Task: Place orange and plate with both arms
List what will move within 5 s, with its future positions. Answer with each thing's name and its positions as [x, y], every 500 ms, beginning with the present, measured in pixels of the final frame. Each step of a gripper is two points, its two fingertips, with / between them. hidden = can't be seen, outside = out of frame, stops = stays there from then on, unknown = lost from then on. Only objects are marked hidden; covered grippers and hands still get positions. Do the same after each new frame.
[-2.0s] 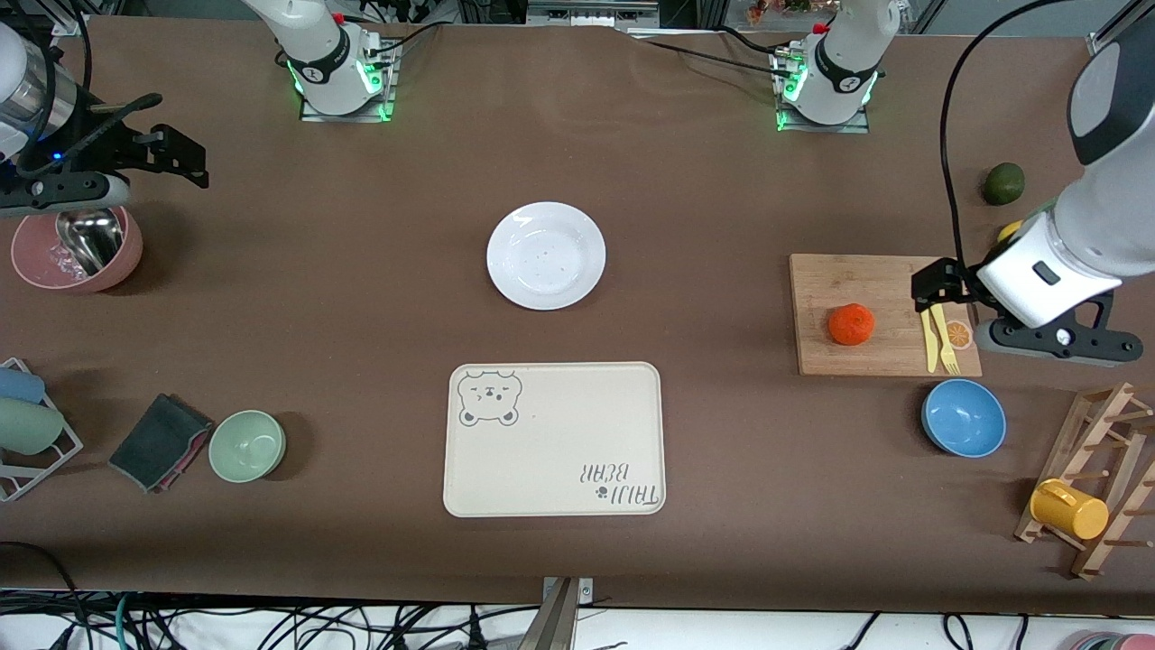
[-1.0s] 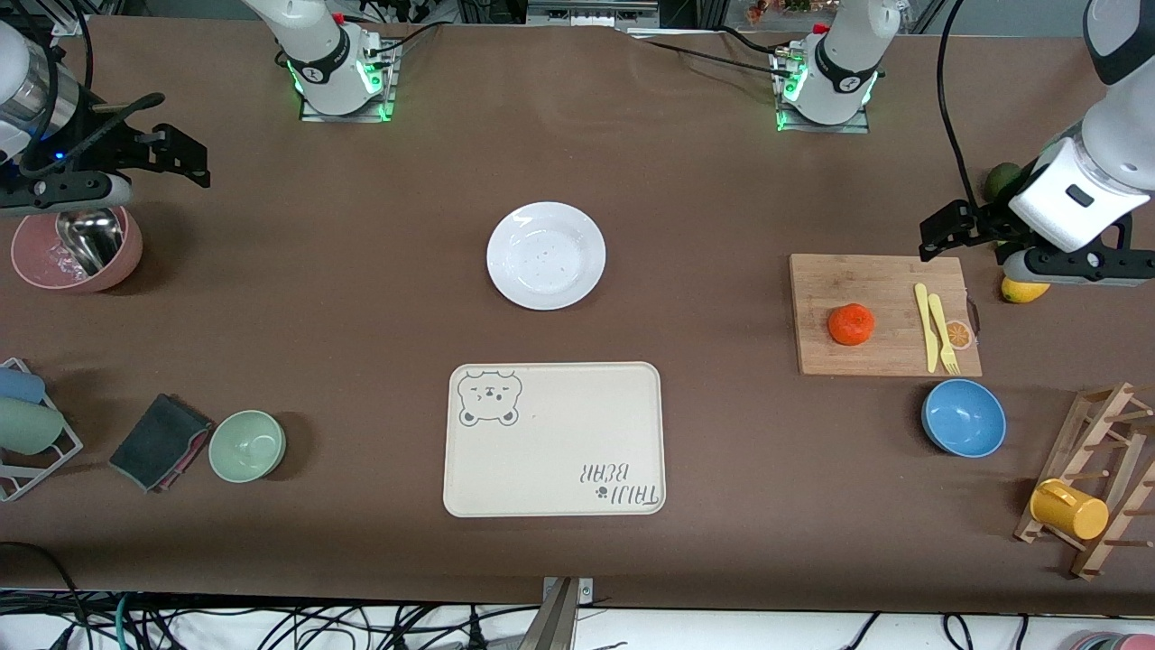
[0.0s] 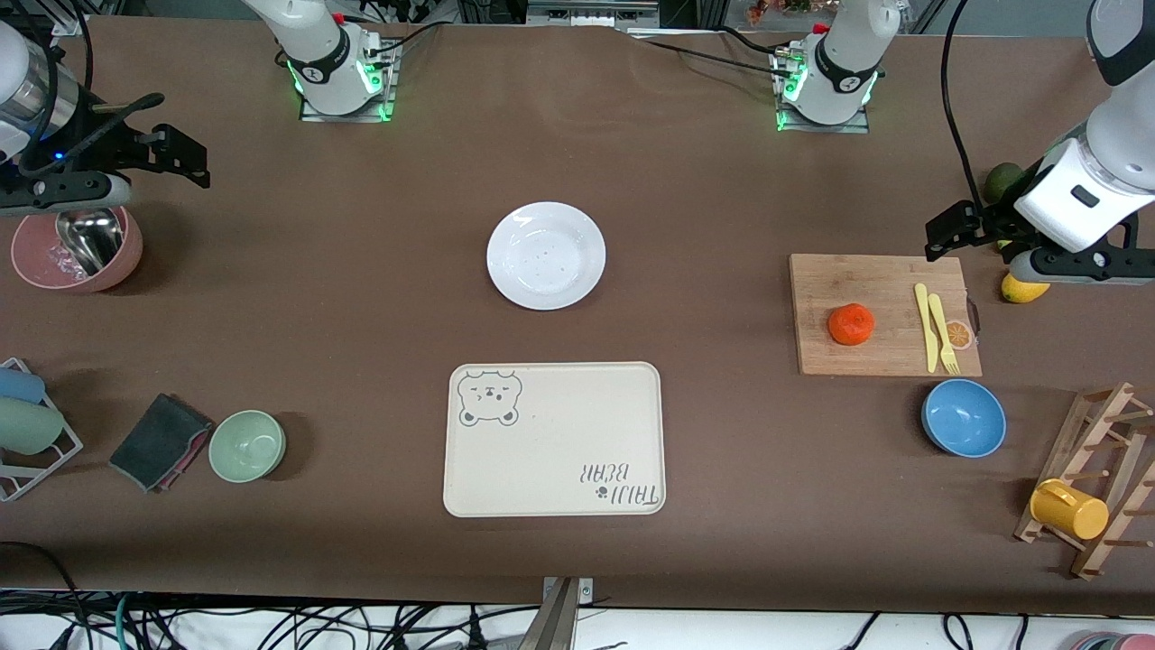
orange: [850, 325] [850, 325] [850, 325] [850, 325] [850, 325] [848, 324] [794, 304] [667, 270] hidden [545, 249] [545, 249]
robot's left gripper: [931, 253]/[1001, 256] [921, 245]/[990, 247] [881, 291]/[940, 294] [842, 321]/[893, 328] [835, 321]/[885, 331] [834, 322]/[871, 329] [789, 308]/[826, 314] [649, 276]/[687, 273] [541, 251]/[574, 241] [528, 260]/[565, 248] [580, 280]/[630, 269]

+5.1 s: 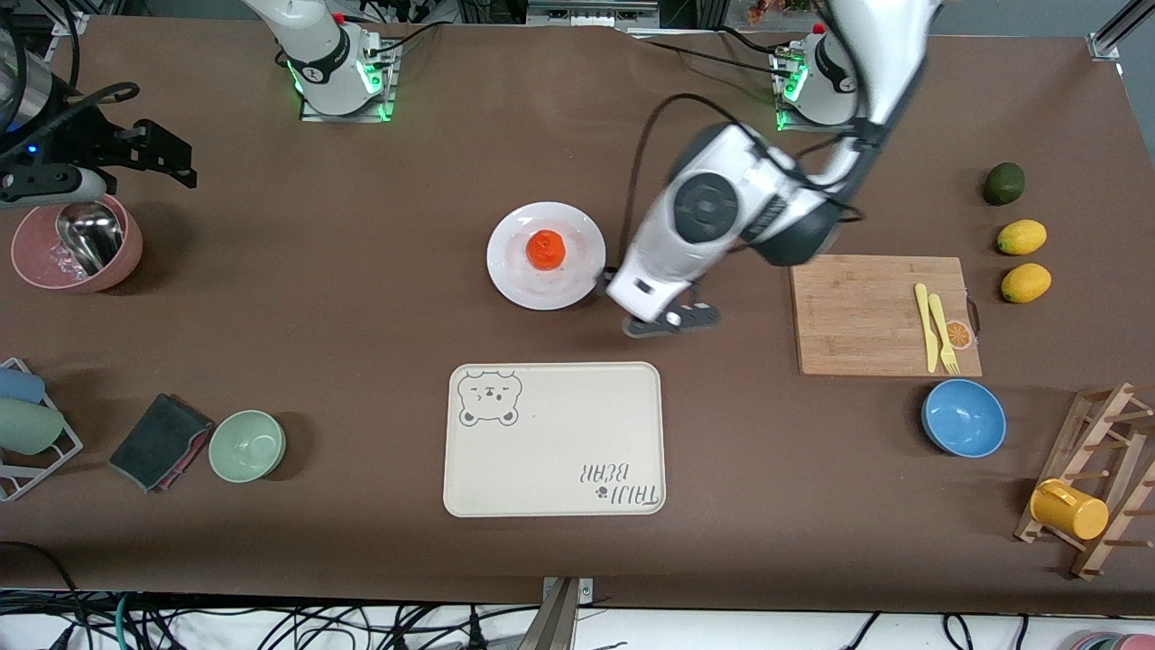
robot's left gripper: [613, 290]/[666, 284] [773, 329]/[831, 335] [878, 297]/[948, 300] [927, 257]/[998, 253] [925, 241]/[996, 237] [927, 241]/[998, 237] [932, 238]/[1002, 233] stops
robot's right gripper: [118, 189]/[191, 181] [178, 194]/[248, 177] [291, 226]/[347, 202] [410, 244]/[452, 223] [441, 240]/[470, 220] [466, 245]/[490, 229] [486, 248]/[506, 235] [498, 254]/[514, 243] [506, 254]/[512, 249] stops

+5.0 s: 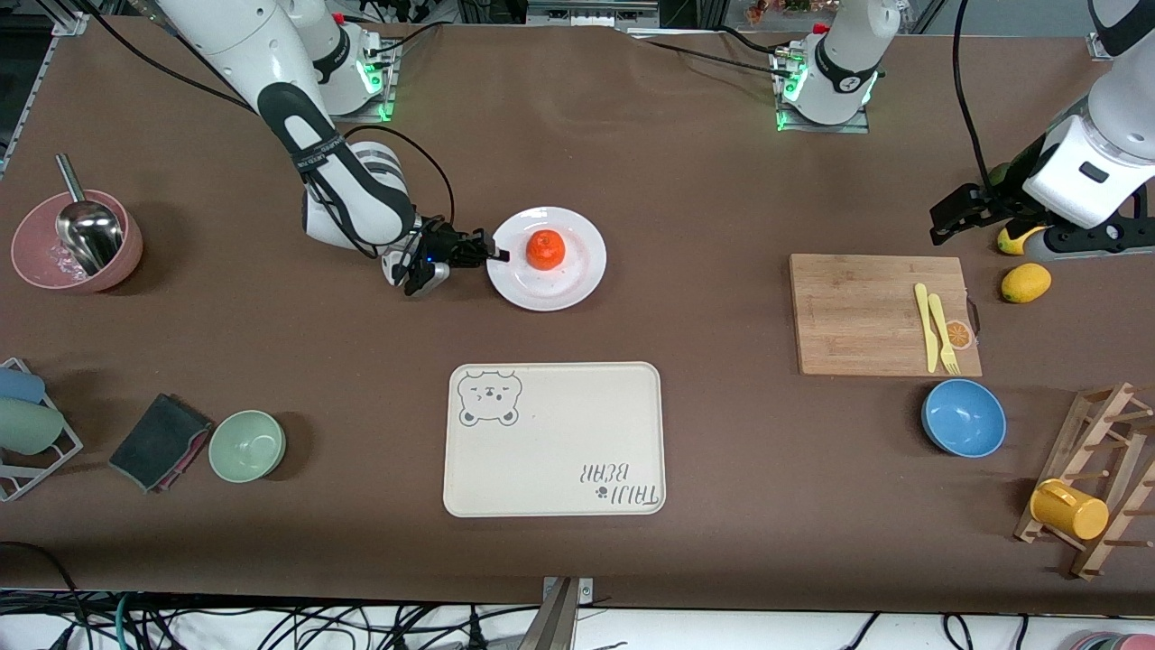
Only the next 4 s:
orange: [545, 249] [556, 283] [561, 330] [554, 389] [552, 410] stops
white plate: [547, 258] [556, 294] [559, 340] [553, 398] [550, 419] stops
robot's right gripper: [509, 258]/[510, 257] [517, 286]/[518, 285] [516, 332]/[517, 332] [507, 394]/[509, 394] [519, 406]/[520, 407] [499, 409]/[512, 410] [453, 398]/[485, 392] [336, 336]/[382, 323] [201, 226]/[268, 211]

